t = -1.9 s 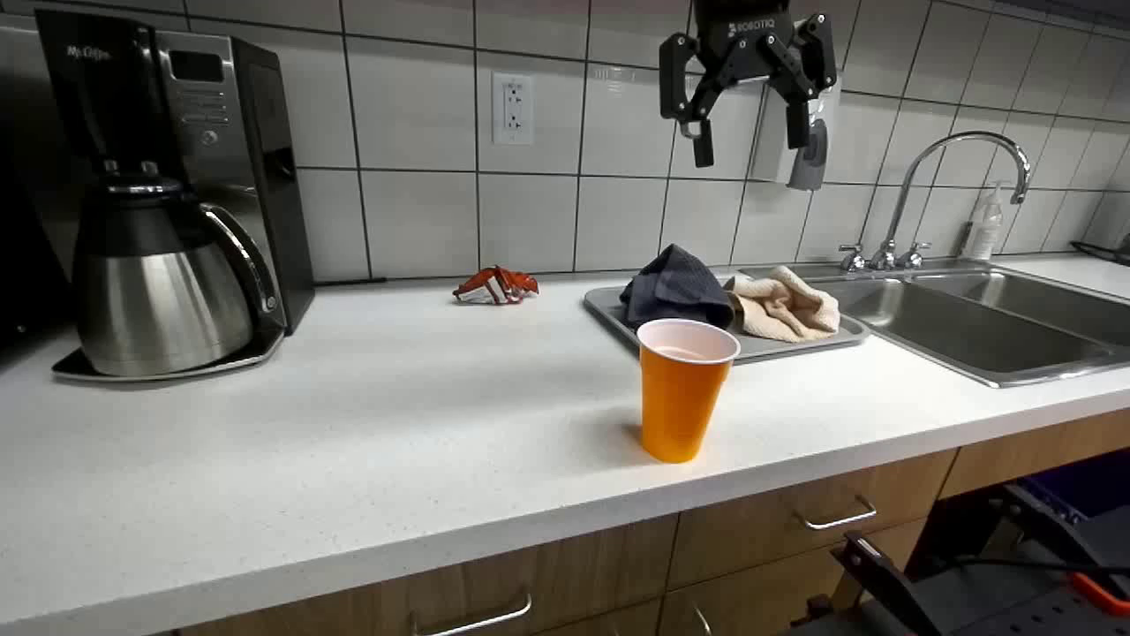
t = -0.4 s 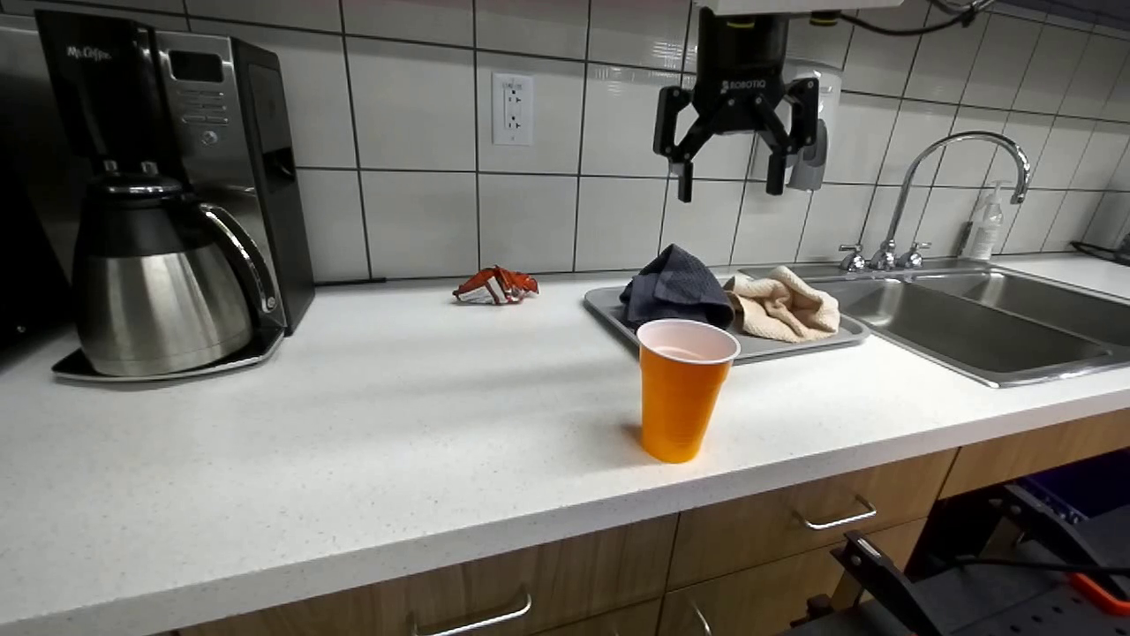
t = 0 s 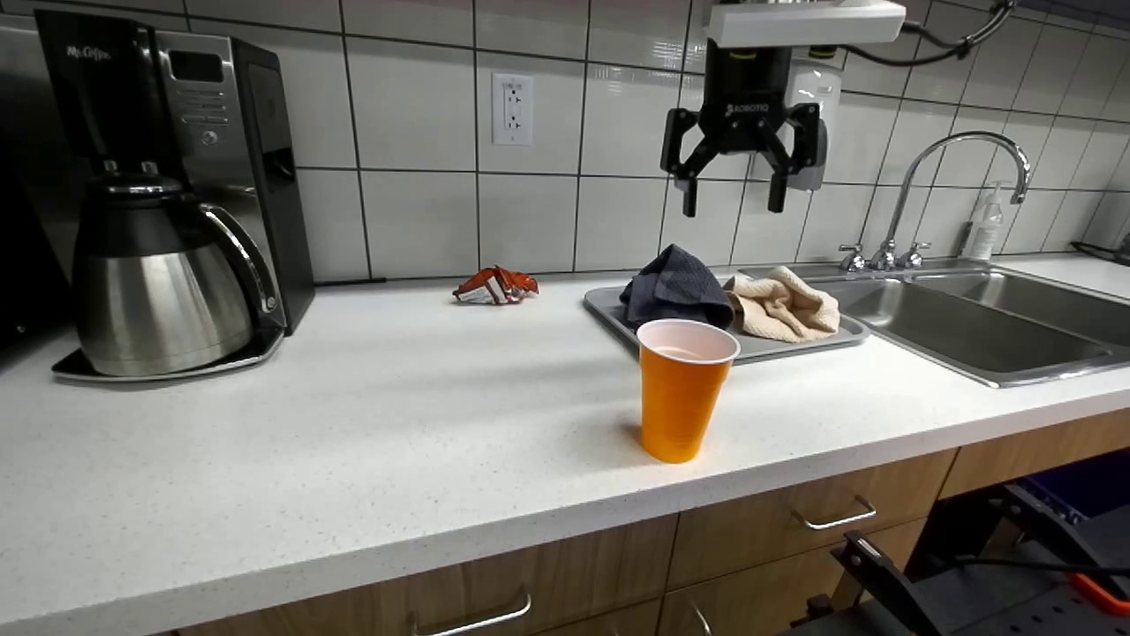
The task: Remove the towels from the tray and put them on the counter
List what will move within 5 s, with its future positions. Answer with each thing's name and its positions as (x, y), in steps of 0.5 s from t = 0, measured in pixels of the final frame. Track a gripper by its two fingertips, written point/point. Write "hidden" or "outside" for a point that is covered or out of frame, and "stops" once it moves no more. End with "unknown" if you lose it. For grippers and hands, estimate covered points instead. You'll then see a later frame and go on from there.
dark gray towel: (676, 291) (676, 291) (676, 291) (676, 291) (676, 292) (675, 294) (674, 296) (671, 300) (669, 304) (662, 302) (650, 289)
gripper: (770, 210)/(692, 215) (754, 235)/(686, 243) (732, 248)/(672, 259) (714, 258)/(660, 268) (711, 257)/(659, 266) (707, 271)/(657, 280) (698, 287)/(649, 293) (693, 298)/(645, 305) (678, 304)/(655, 307) (668, 302)/(662, 303) (656, 279)/(650, 279)

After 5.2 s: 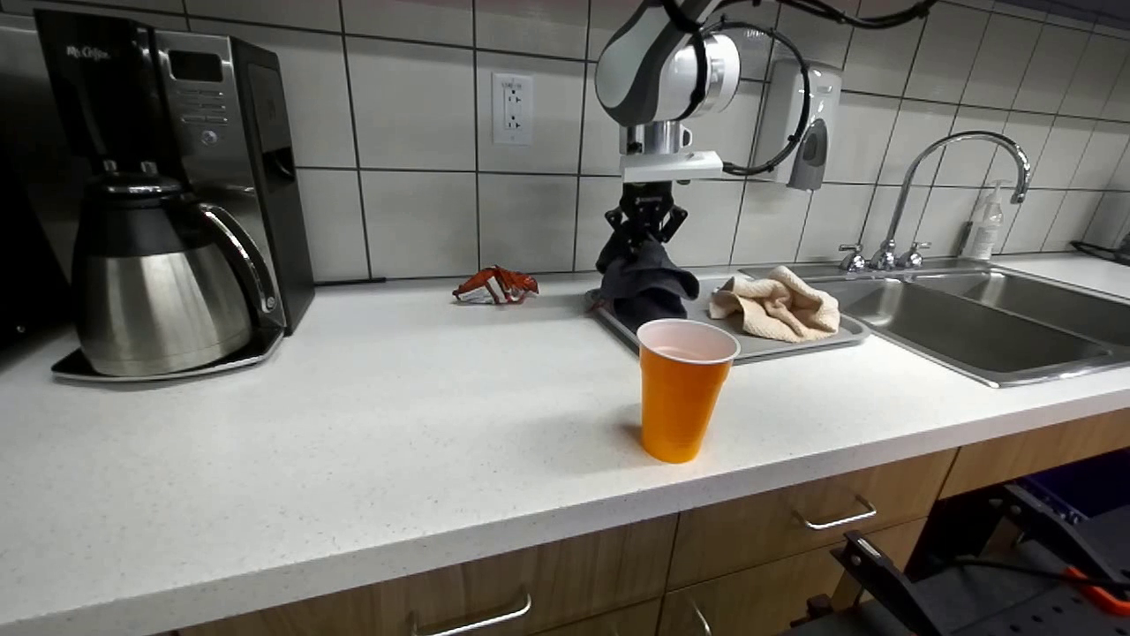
dark gray towel: (644, 283) (620, 269) (581, 271) (541, 273) (503, 278) (483, 300) (481, 320) stops
gripper: (648, 267)/(642, 268) (619, 245)/(613, 245) (580, 237)/(574, 238) (538, 238)/(532, 239) (497, 248)/(490, 250) (474, 272)/(468, 274) (477, 288)/(460, 294) (495, 270)/(452, 284) (530, 253)/(484, 266) (578, 245)/(533, 254) (617, 243)/(572, 249)

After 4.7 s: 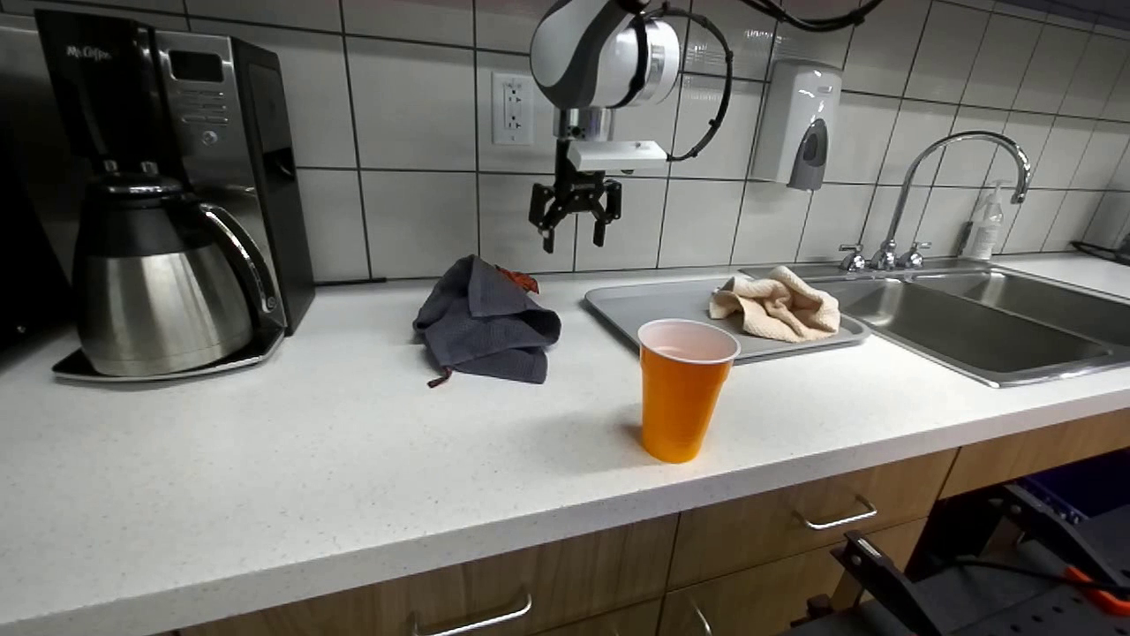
gripper: (596, 244)/(552, 252) (636, 243)/(591, 249) (673, 249)/(625, 254) (713, 253)/(662, 258) (763, 253)/(709, 257) (811, 260)/(754, 263) (842, 265)/(784, 267) (848, 277)/(790, 279) (837, 291)/(780, 293) (827, 304)/(772, 305) (816, 313)/(777, 313)

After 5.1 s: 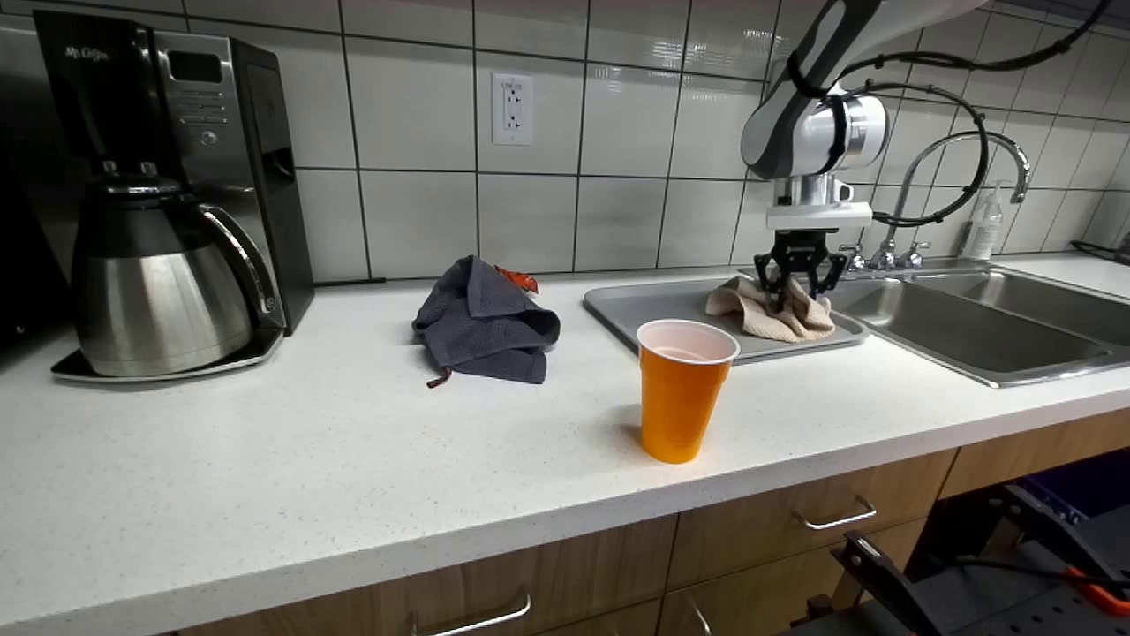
beige towel: (773, 309) (773, 308) (777, 303) (784, 297) (797, 293) (816, 291) (832, 302) (847, 319) (861, 335) (871, 351) (876, 361)
gripper: (812, 314)/(782, 314) (803, 313)/(799, 313) (805, 298)/(801, 298) (814, 283)/(809, 283) (823, 268)/(818, 267) (843, 257)/(838, 257) (856, 254)/(851, 253) (874, 275)/(868, 274) (899, 298)/(892, 297) (921, 320)/(914, 319) (926, 340)/(919, 339)

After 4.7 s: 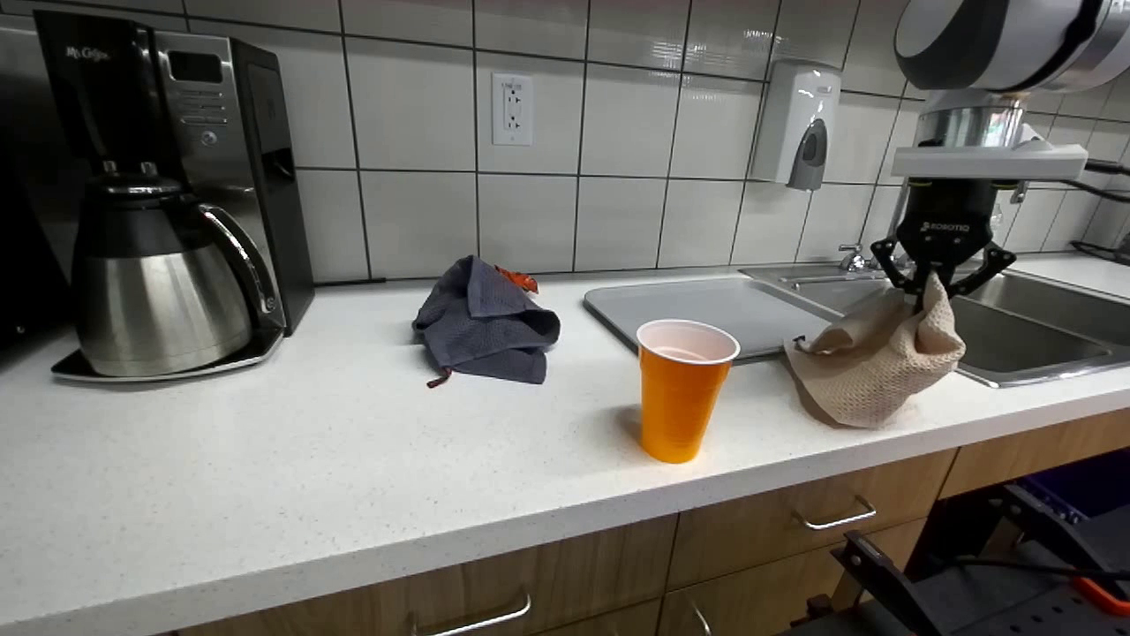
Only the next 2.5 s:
beige towel: (876, 359) (876, 363) (876, 368) (876, 373) (880, 379) (885, 385)
gripper: (925, 328)/(918, 328) (925, 353)/(918, 352) (925, 365)/(905, 362) (936, 351)/(869, 343) (919, 321)/(838, 313) (899, 292)/(817, 286)

